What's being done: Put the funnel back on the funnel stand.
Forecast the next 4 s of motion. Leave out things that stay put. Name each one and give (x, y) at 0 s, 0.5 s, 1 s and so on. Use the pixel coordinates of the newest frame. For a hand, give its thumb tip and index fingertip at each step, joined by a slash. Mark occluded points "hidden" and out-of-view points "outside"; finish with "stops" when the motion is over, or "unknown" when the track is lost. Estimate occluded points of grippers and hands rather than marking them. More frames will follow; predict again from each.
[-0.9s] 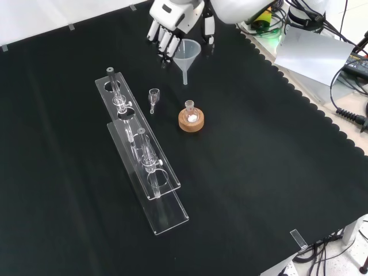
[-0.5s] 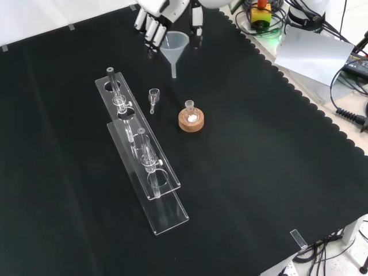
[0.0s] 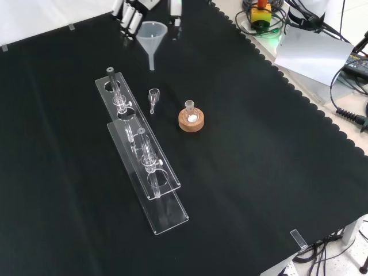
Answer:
translucent plastic funnel: (152, 39) (135, 45) (117, 51) (111, 57) (109, 60) (109, 75) (110, 78) stops
white five-fingered robot hand: (174, 39)/(127, 45) (158, 46)/(109, 52) (141, 53)/(90, 59) (136, 60)/(85, 64) (133, 63)/(83, 68) (131, 66)/(81, 72) (134, 65)/(79, 69) (144, 51)/(88, 53) (160, 30)/(103, 27)

